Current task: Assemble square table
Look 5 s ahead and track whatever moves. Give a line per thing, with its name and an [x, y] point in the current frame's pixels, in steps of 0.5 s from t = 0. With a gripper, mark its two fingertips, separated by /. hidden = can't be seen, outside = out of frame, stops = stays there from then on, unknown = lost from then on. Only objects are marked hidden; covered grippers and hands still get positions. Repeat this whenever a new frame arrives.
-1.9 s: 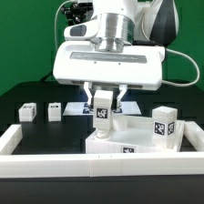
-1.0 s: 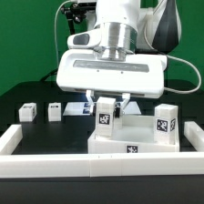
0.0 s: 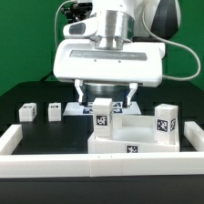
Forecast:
white table leg: [103, 119] [103, 119] [102, 119] [101, 119] [100, 119] [102, 119] [107, 119] [110, 119] [112, 119] stops
white square tabletop: [134, 135] [134, 135] [134, 135] [133, 135] [133, 135] [135, 135] [138, 134] stops
white table leg: [166, 124] [166, 124] [166, 124] [165, 125] [165, 125] [166, 123] [170, 119] stops
gripper: [85, 102]/[120, 104] [82, 99]/[118, 101] [82, 110]/[118, 110] [82, 113]/[117, 113] [91, 113]/[108, 113] [94, 113]/[108, 115] [101, 113]/[110, 116] [101, 112]/[112, 118] [95, 111]/[123, 117] [97, 114]/[133, 114] [95, 114]/[131, 112]

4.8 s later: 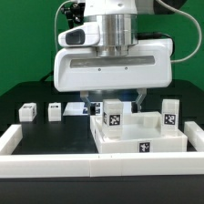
white table leg: [113, 119] [113, 119] [112, 119] [113, 120] [114, 121] [116, 121] [118, 122] stops
white square tabletop: [137, 133] [137, 133] [137, 133] [136, 133] [134, 132] [132, 132] [131, 132] stops
white table leg: [170, 118] [170, 118] [170, 118] [170, 117] [170, 116] [169, 114] [168, 114] stops
gripper: [95, 114]/[131, 113] [97, 115]/[127, 113] [104, 114]/[120, 114] [104, 114]/[120, 115] [108, 114]/[118, 117] [110, 114]/[116, 118] [106, 112]/[126, 119] [105, 114]/[138, 117] [102, 115]/[139, 115] [108, 116]/[130, 115] [111, 116]/[127, 115]

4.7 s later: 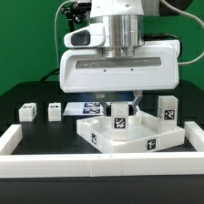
white table leg: [120, 122] [120, 122] [120, 123] [121, 123] [122, 124] stops
white square tabletop: [130, 132] [129, 132] [127, 132] [126, 132] [126, 132] [125, 133] [125, 133] [125, 133] [125, 133] [125, 133] [129, 134]
white table leg: [168, 113] [167, 113] [166, 113] [165, 112] [164, 112] [164, 112] [164, 112] [164, 112] [164, 112] [164, 112] [168, 113]
gripper: [111, 116]/[127, 115] [110, 116]/[126, 116] [112, 116]/[124, 118] [117, 116]/[123, 119] [117, 115]/[124, 120] [113, 115]/[139, 120] [110, 116]/[146, 117] [106, 118]/[143, 116] [114, 118]/[130, 117] [114, 117]/[130, 118] [114, 117]/[127, 119]

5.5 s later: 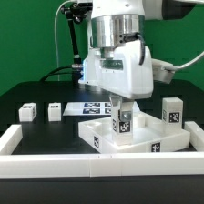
white table leg: [122, 125] [119, 126] [118, 126] [118, 126] [118, 126] [119, 126] [121, 126] [125, 126] stops
white square tabletop: [134, 135] [135, 135] [135, 135] [135, 135] [135, 135] [135, 135] [135, 135] [139, 134] [145, 136] [152, 137] [152, 137]
white table leg: [172, 116] [172, 117] [172, 117] [172, 117] [172, 117] [172, 117] [173, 116] [176, 115] [182, 120] [186, 122] [186, 122]
gripper: [118, 117]/[124, 120] [118, 116]/[125, 122] [111, 116]/[135, 121] [105, 118]/[139, 120] [101, 119]/[138, 119] [111, 119]/[128, 119] [114, 118]/[129, 119] [119, 118]/[130, 120] [122, 118]/[127, 121] [123, 116]/[128, 123] [120, 114]/[137, 120]

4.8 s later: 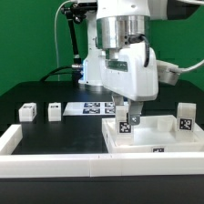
gripper: [120, 116]/[133, 123] [123, 107]/[142, 112] [125, 104]/[145, 108] [121, 104]/[149, 106] [108, 105]/[138, 106] [104, 109]/[137, 110] [89, 114]/[122, 114] [88, 114]/[122, 114] [87, 120]/[120, 119] [85, 121]/[119, 119] [82, 125]/[115, 124]

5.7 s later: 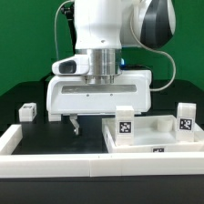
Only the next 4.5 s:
white table leg: [125, 126] [120, 126] [113, 126] [114, 126] [117, 125] [124, 123] [131, 119] [140, 114] [137, 110] [134, 109]
white square tabletop: [152, 137] [149, 137] [143, 138] [143, 138] [141, 136] [135, 133] [127, 130] [115, 128] [109, 128] [102, 129]
white table leg: [186, 122] [182, 123] [176, 124] [176, 123] [175, 121] [171, 114] [163, 108] [148, 102] hidden hidden
gripper: [82, 135]/[115, 134] [92, 135]/[105, 135] [97, 135]/[100, 135] [97, 135]/[100, 135] [95, 135]/[98, 135] [92, 135]/[94, 135] [97, 135]/[99, 134] [99, 136]/[100, 135] [98, 136]/[98, 135] [116, 138]/[115, 137]

